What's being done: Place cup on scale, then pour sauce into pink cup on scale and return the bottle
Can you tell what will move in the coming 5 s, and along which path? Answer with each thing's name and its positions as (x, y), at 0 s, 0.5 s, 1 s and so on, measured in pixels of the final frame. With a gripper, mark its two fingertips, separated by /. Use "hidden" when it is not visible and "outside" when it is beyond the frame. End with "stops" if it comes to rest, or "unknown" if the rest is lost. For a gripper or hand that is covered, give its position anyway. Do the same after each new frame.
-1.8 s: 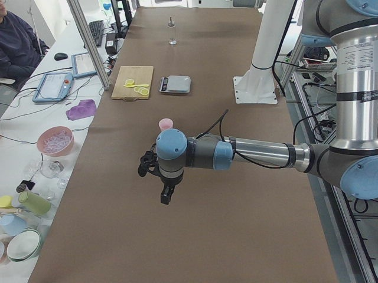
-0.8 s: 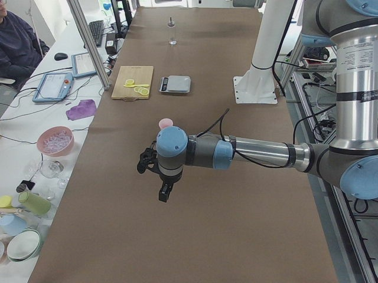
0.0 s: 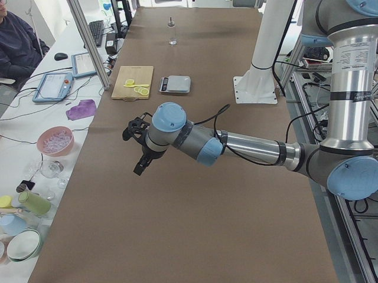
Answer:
pink cup: hidden hidden (167, 127) (167, 127) (167, 127) (167, 127) (167, 127) (164, 123) (164, 113) (167, 99) (172, 84)
left gripper: (136, 174)/(139, 172) (142, 159)/(144, 157) (147, 145)/(149, 143) (155, 138)/(156, 136) (161, 133)/(162, 131) (161, 132)/(162, 130) (162, 131)/(163, 129) (162, 127)/(163, 125) (161, 118)/(163, 117) (165, 104)/(167, 102) (171, 87)/(172, 86)

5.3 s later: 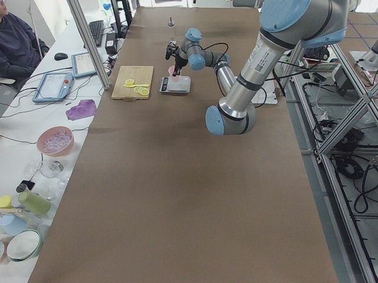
left gripper: (174, 76)/(175, 75) (175, 76)/(177, 75) (176, 77)/(178, 76) (177, 77)/(178, 76) (176, 76)/(178, 74) (176, 75)/(178, 72) (158, 93)/(157, 89) (148, 131)/(145, 127) (145, 172)/(139, 169) (153, 189)/(148, 185) (158, 197)/(154, 194)
right gripper: outside outside outside outside outside outside outside outside (191, 7)/(192, 5) (188, 18)/(189, 16) (185, 25)/(186, 22)

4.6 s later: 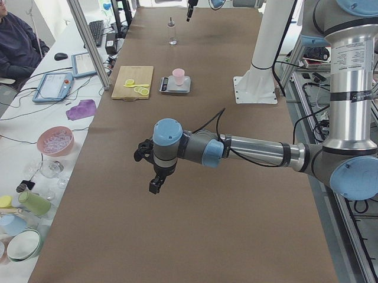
left gripper: (155, 194)/(151, 190) (159, 199)/(155, 196) (162, 203)/(158, 200) stops
right gripper: (187, 21)/(188, 19) (185, 27)/(186, 23) (182, 33)/(183, 27) (180, 36)/(180, 30) (177, 38)/(178, 32) (176, 40)/(176, 34) (174, 41)/(174, 35) stops

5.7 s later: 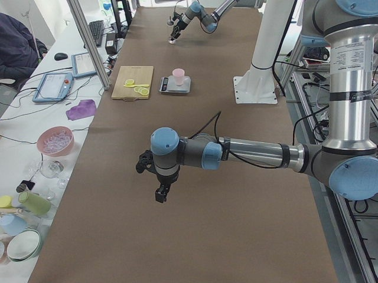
clear glass sauce bottle: (171, 32) (171, 31) (170, 31) (171, 31) (173, 32) (175, 33) (179, 37) (182, 43) (184, 45) (185, 47) (186, 50)
left gripper: (161, 203)/(158, 200) (161, 203)/(158, 200) (162, 203)/(158, 200) (162, 203)/(158, 200) (163, 204)/(159, 201) (163, 204)/(159, 201) (164, 205)/(160, 203) (164, 207)/(160, 204) (165, 209)/(161, 206) (167, 210)/(162, 207) (168, 212)/(163, 209)
right gripper: (171, 40)/(171, 37) (170, 40)/(171, 36) (170, 39)/(170, 36) (170, 39)/(171, 36) (173, 41)/(173, 37) (175, 42)/(176, 38) (178, 46)/(180, 43) (182, 52)/(185, 49) (184, 54)/(188, 52) (186, 55)/(190, 55) (186, 57)/(191, 57)

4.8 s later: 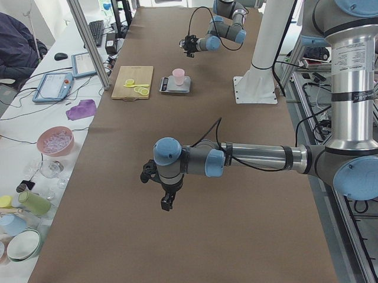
left gripper: (167, 211)/(163, 208) (168, 213)/(164, 210) (169, 215)/(164, 212) (169, 218)/(165, 215) (169, 221)/(165, 218) stops
right gripper: (187, 56)/(192, 56) (185, 59)/(190, 59) (183, 61)/(189, 62) (183, 58)/(189, 59) (183, 55)/(189, 56) (184, 53)/(189, 54) (184, 51)/(190, 52) (184, 48)/(190, 50) (186, 46)/(191, 47) (188, 44)/(193, 45) (189, 42)/(194, 44)

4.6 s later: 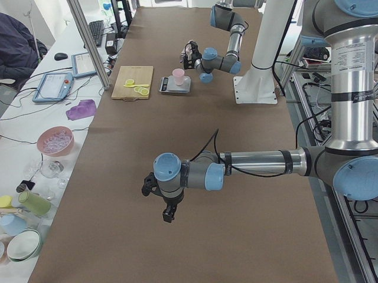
left gripper: (170, 223)/(165, 220) (170, 223)/(165, 220) (170, 224)/(166, 221) (171, 224)/(166, 221) (172, 225)/(167, 222) (173, 225)/(168, 223) (174, 226)/(169, 223) stops

